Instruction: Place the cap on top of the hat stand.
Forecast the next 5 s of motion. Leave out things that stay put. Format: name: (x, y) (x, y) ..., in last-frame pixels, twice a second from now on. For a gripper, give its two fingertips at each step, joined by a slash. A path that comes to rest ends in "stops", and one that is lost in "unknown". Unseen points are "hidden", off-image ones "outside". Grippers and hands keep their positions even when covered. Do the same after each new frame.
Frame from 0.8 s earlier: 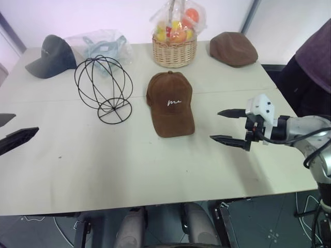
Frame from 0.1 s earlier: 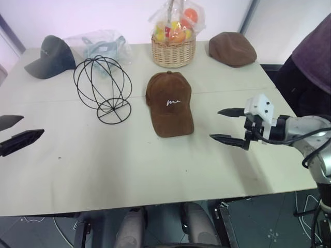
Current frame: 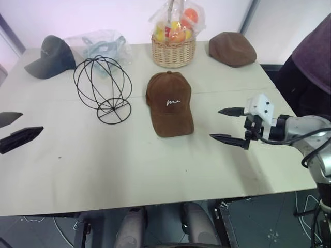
brown baseball cap with white lettering: (169, 104) (169, 104) (169, 104) (169, 104) (165, 104) (160, 105) (152, 98) (145, 39) (110, 9) (85, 38) (79, 69)
left gripper: (23, 114)/(44, 127) (43, 109)/(58, 125) (63, 105)/(72, 122) (84, 115)/(91, 133) (88, 120)/(96, 138) (87, 119)/(97, 136) (79, 113)/(90, 130) (49, 95)/(63, 113) (17, 84)/(32, 100) (8, 85)/(25, 100) (10, 88)/(27, 102)
right gripper: (218, 112)/(209, 135) (217, 112)/(210, 137) (217, 113)/(211, 139) (192, 123)/(188, 148) (181, 127)/(182, 145) (175, 115)/(175, 132) (169, 109)/(169, 116) (168, 51)/(167, 55) (137, 30)/(135, 34) (110, 62)/(108, 66) (99, 92)/(98, 96)

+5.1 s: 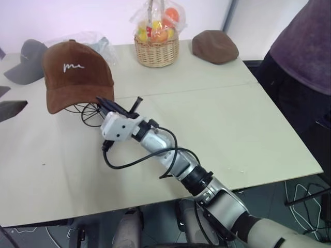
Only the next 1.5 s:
brown baseball cap with white lettering: (78, 75) (80, 88) (82, 92) (84, 96)
left gripper: (11, 88)/(28, 102) (13, 92)/(31, 106) (15, 98)/(32, 111) (17, 104)/(34, 116)
right gripper: (96, 97)/(96, 101) (94, 109)/(94, 113) (128, 80)/(121, 94) (162, 52)/(147, 75)

